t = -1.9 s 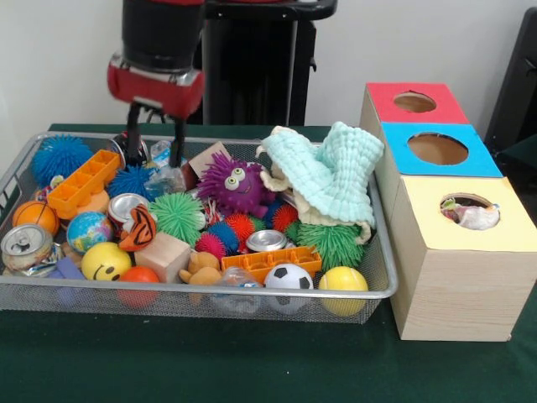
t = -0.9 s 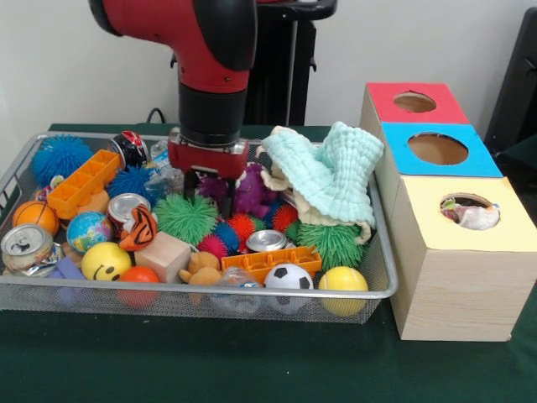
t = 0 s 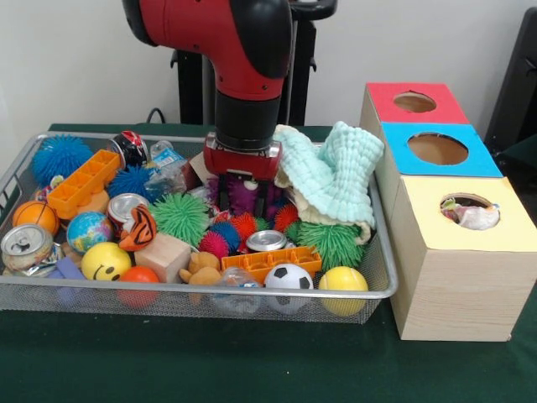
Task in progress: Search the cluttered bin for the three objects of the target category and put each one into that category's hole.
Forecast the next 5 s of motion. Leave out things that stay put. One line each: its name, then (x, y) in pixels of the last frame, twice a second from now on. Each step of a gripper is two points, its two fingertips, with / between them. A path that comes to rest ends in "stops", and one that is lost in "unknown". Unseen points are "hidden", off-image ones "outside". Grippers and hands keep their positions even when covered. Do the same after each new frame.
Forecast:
purple spiky monster toy: (244, 191) (244, 191) (240, 189) (237, 189) (237, 193) (238, 195) (247, 187) (287, 147) (347, 92) (355, 90) (352, 91)
crumpled polka-dot paper: (219, 213) (219, 213) (217, 212) (216, 212) (214, 217) (213, 220) (217, 209) (252, 155) (301, 91) (309, 88) (306, 89)
mint green cloth: (334, 170) (335, 170) (333, 170) (331, 170) (331, 171) (331, 171) (332, 172) (345, 173) (352, 179) stops
cream cloth: (315, 186) (315, 186) (313, 186) (312, 186) (311, 187) (310, 187) (312, 187) (317, 184) (307, 171) stops
multicoloured spiky caterpillar toy: (236, 232) (236, 231) (234, 230) (232, 231) (229, 234) (226, 236) (229, 233) (236, 215) (240, 204) stops
gripper: (250, 215)/(223, 212) (249, 214)/(221, 210) (238, 210)/(211, 205) (231, 214)/(204, 208) (223, 228)/(196, 223) (211, 231)/(210, 231) (212, 229)/(211, 229) (253, 168)/(252, 168) (311, 96)/(310, 96) (319, 93)/(318, 93) (316, 94)/(315, 94)

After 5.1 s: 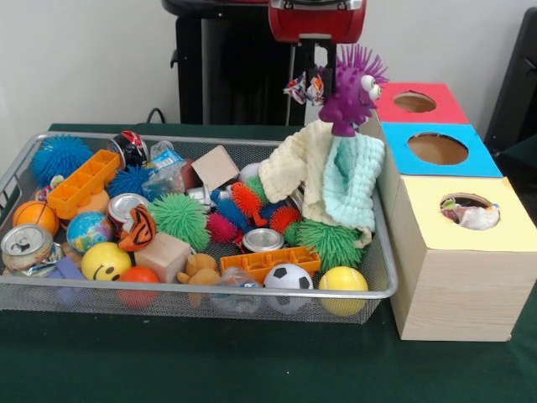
purple spiky monster toy: (352, 91) (344, 91) (355, 172) stops
crumpled polka-dot paper: (305, 89) (288, 94) (219, 219) (222, 228) (224, 233) stops
gripper: (315, 94)/(314, 94) (310, 82)/(298, 81) (313, 80)/(278, 78) (310, 84)/(275, 82) (244, 164)/(210, 159) (178, 220)/(146, 214) (196, 245)/(164, 241) (240, 250)/(205, 249) (261, 251)/(227, 251) (284, 245)/(252, 246) (283, 235)/(252, 236)

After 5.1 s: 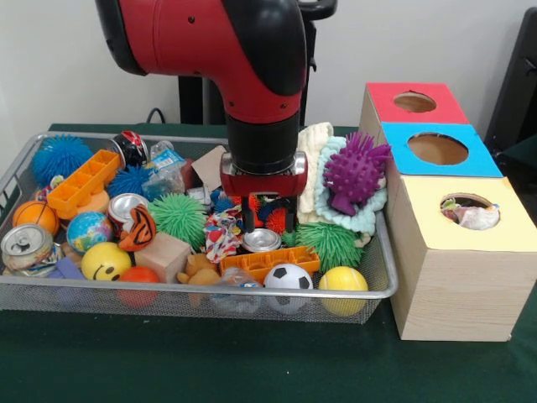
crumpled polka-dot paper: (223, 233) (223, 233) (223, 233) (223, 233) (223, 234) (221, 235) (217, 244) (218, 250) (226, 236) (268, 182) (352, 139)
multicoloured spiky caterpillar toy: (238, 203) (238, 203) (238, 203) (238, 203) (236, 204) (235, 207) (234, 215) (234, 220) (235, 216) (236, 209) (236, 207)
gripper: (280, 232)/(250, 232) (271, 210)/(240, 210) (263, 201)/(231, 201) (248, 204)/(217, 203) (235, 207)/(206, 206) (230, 222)/(201, 221) (224, 245)/(194, 243) (208, 254)/(208, 254) (214, 241)/(214, 241) (259, 151)/(259, 151) (365, 96)/(365, 96)

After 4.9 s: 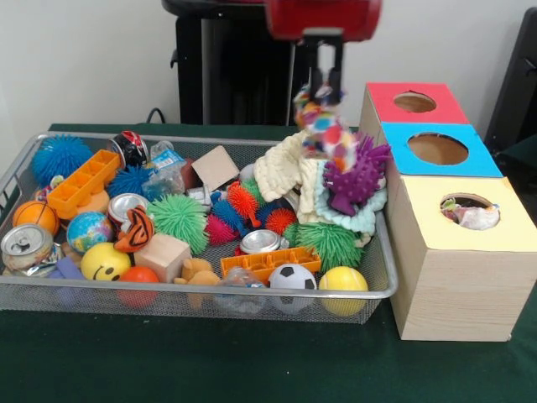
crumpled polka-dot paper: (326, 128) (414, 165) (468, 213) (486, 229) (490, 205) (479, 198) (471, 207) (465, 235) hidden hidden (466, 243)
gripper: (322, 103)/(322, 103) (413, 117)/(413, 117) (455, 183)/(455, 183) (474, 216)/(474, 216) (491, 202)/(491, 202) (472, 190)/(472, 190) (460, 203)/(460, 203) (448, 236)/(448, 236) (450, 251)/(446, 251) (471, 254)/(442, 251) (446, 254)/(446, 254)

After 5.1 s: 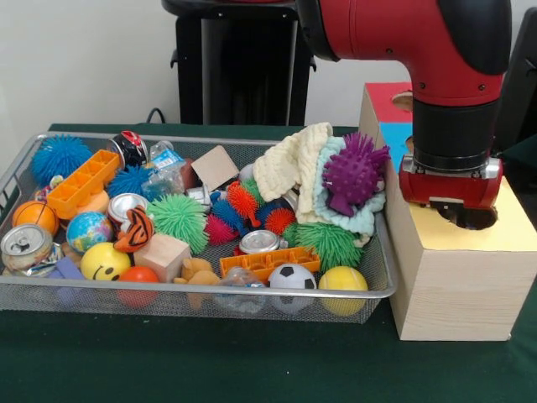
crumpled polka-dot paper: (466, 243) (466, 237) (463, 207) (455, 220) (452, 223) stops
long orange plastic brick: (84, 182) (84, 182) (84, 182) (84, 182) (84, 182) (84, 182) (84, 182) (84, 182) (86, 183) (91, 188) (85, 198)
blue spiky monster toy: (62, 160) (62, 160) (62, 160) (62, 160) (62, 160) (62, 160) (62, 160) (62, 160) (63, 161) (70, 166) (73, 170)
gripper: (442, 254)/(442, 254) (443, 240)/(443, 240) (445, 211)/(444, 211) (445, 209)/(406, 205) (438, 208)/(400, 205) (357, 145)/(323, 140) (208, 84)/(178, 75) (63, 125)/(37, 113) (69, 159)/(44, 149) (104, 190)/(79, 182) (102, 198)/(77, 192)

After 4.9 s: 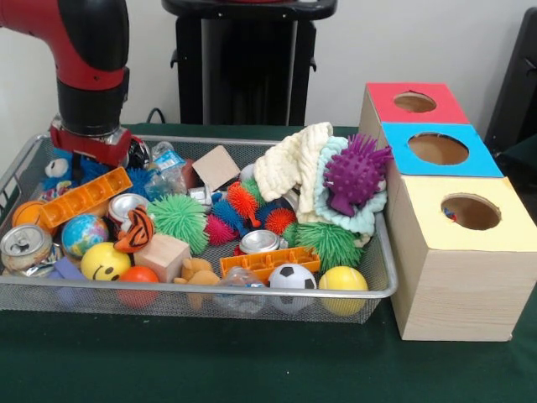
long orange plastic brick: (86, 198) (83, 200) (83, 200) (83, 200) (83, 200) (83, 200) (83, 200) (83, 200) (83, 200) (80, 202) (74, 204)
gripper: (102, 196)/(77, 189) (103, 201)/(77, 194) (110, 193)/(84, 187) (117, 165)/(90, 158) (122, 164)/(95, 157) (121, 163)/(93, 157) (106, 162)/(77, 155) (84, 167)/(54, 159) (66, 186)/(36, 178) (61, 202)/(32, 194) (55, 207)/(25, 199)

